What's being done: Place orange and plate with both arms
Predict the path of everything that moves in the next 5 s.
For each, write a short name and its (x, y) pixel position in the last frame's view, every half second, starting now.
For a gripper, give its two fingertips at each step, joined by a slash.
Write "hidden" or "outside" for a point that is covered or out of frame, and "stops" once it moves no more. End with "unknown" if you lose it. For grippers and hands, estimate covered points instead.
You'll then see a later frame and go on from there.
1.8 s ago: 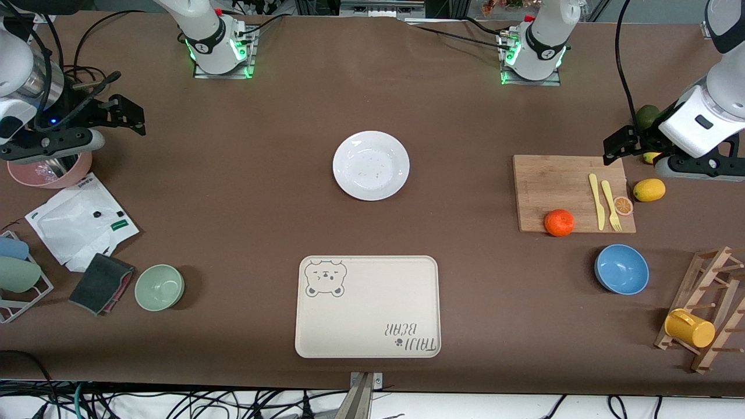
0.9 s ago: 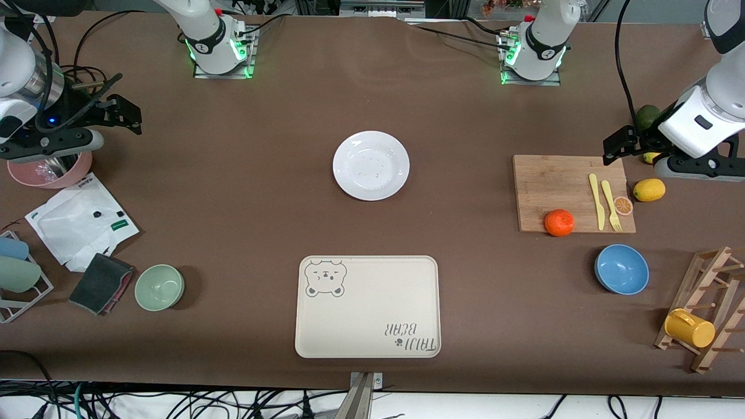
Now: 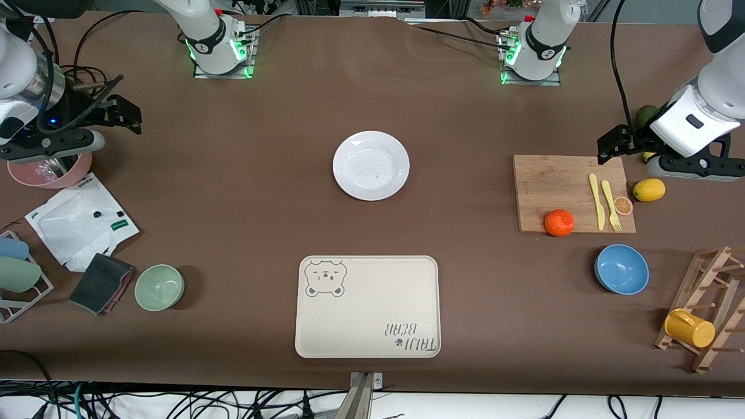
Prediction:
orange: (560, 222) (560, 222) (560, 222) (560, 222) (560, 222) (560, 222) (560, 222) (560, 222) (560, 222) (542, 216) (516, 206)
robot's left gripper: (601, 160)/(647, 163) (595, 163)/(640, 167) (601, 168)/(645, 171) (602, 184)/(643, 185) (582, 206)/(619, 208) (567, 221)/(602, 223) (558, 226)/(592, 229) (550, 224)/(582, 227) (546, 223)/(577, 225) (542, 225)/(566, 226) (502, 211)/(527, 209)

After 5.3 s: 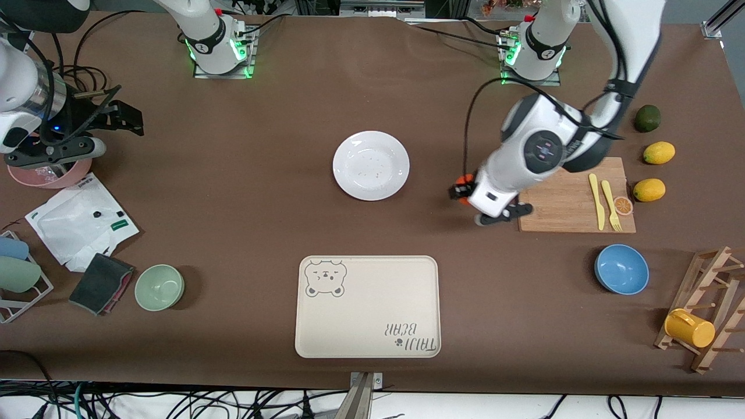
orange: (468, 189) hidden hidden hidden (370, 164) stops
robot's left gripper: (456, 195)/(482, 189) (379, 165)/(402, 155) (362, 164)/(383, 153) (358, 174)/(384, 160) (384, 182)/(412, 167) (435, 188)/(470, 180) (505, 196)/(545, 191) (594, 186)/(638, 188) (643, 158)/(694, 158) (633, 157)/(681, 158) (647, 152)/(693, 151)
robot's right gripper: (95, 140)/(140, 132) (92, 140)/(137, 132) (92, 140)/(137, 132) (92, 140)/(137, 132) (101, 140)/(145, 131) (140, 146)/(178, 133) (198, 170)/(228, 158) (249, 171)/(274, 161) (283, 170)/(301, 161) (311, 173)/(328, 168) (326, 170)/(344, 166)

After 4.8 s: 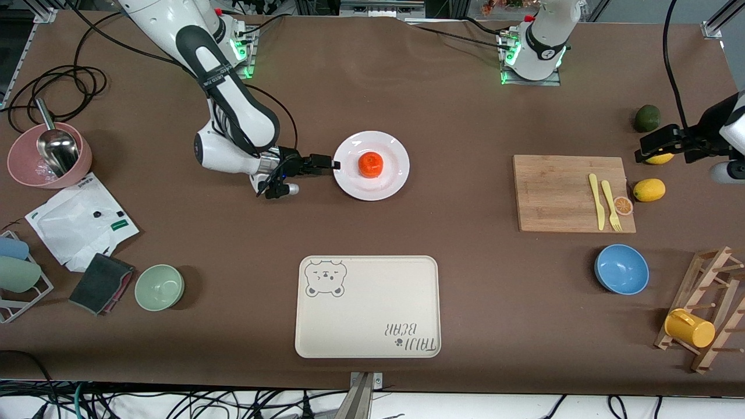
orange: (370, 164) (370, 164) (370, 164) (372, 164) (373, 164) (376, 170) (376, 203) (379, 249) (380, 285) (380, 297) (377, 298)
white plate: (371, 165) (371, 165) (371, 165) (373, 165) (374, 165) (376, 171) (375, 203) (379, 248) (380, 284) (379, 297) (377, 297)
robot's left gripper: (639, 157)/(685, 157) (649, 142)/(694, 142) (646, 135)/(691, 135) (644, 136)/(689, 136) (637, 138)/(683, 139) (631, 138)/(676, 139) stops
robot's right gripper: (321, 171)/(339, 166) (331, 169)/(349, 164) (331, 169)/(348, 163) (338, 167)/(349, 164) (342, 166)/(347, 165) (345, 168)/(347, 167) (344, 194)/(345, 194) (346, 232)/(347, 232) (350, 275)/(350, 275) (348, 282)/(349, 282) (346, 280)/(349, 281)

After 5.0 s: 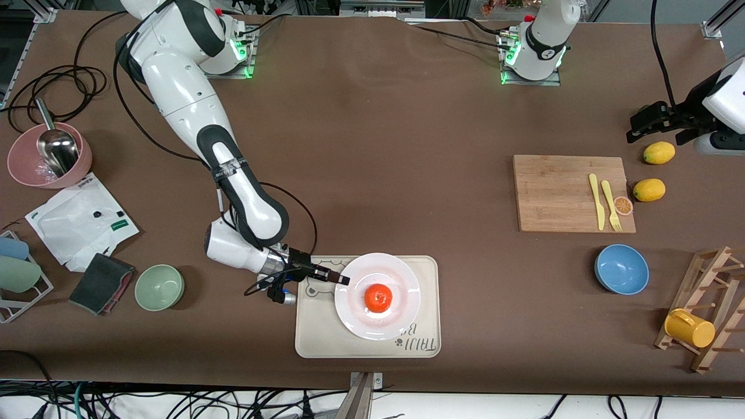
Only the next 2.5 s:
robot's right gripper: (346, 280)/(349, 281) (327, 278)/(342, 279) (282, 252)/(307, 246) (197, 189)/(230, 177) (136, 155)/(177, 145) (123, 151)/(166, 140)

